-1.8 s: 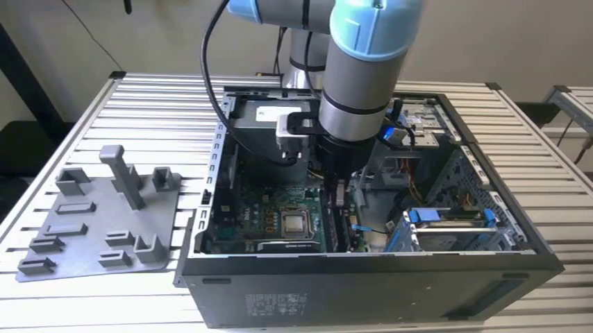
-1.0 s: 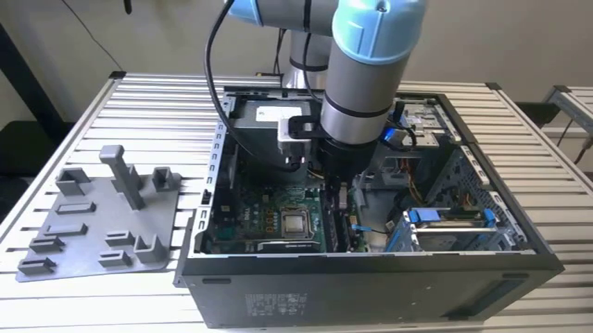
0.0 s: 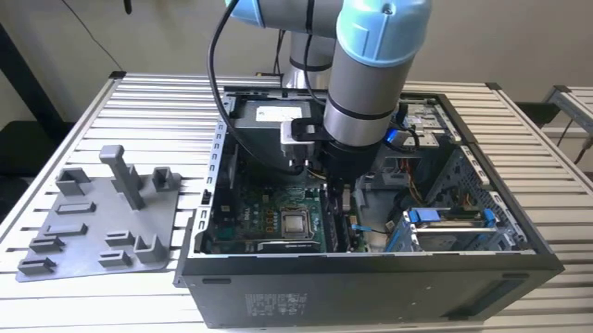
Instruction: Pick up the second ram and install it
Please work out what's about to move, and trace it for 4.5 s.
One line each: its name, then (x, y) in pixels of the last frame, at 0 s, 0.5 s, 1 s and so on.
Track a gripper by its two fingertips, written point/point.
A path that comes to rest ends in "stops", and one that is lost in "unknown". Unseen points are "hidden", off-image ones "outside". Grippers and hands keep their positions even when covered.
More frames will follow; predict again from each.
dark RAM stick: (340, 219) (340, 219) (340, 219) (340, 219) (340, 219) (342, 215) (344, 210) (346, 205) stops
gripper: (333, 208)/(333, 209) (333, 210)/(333, 210) (333, 213)/(333, 213) (333, 215)/(333, 215) (333, 215)/(333, 215) (334, 209)/(334, 209) (336, 202)/(336, 202) (337, 196)/(337, 197) stops

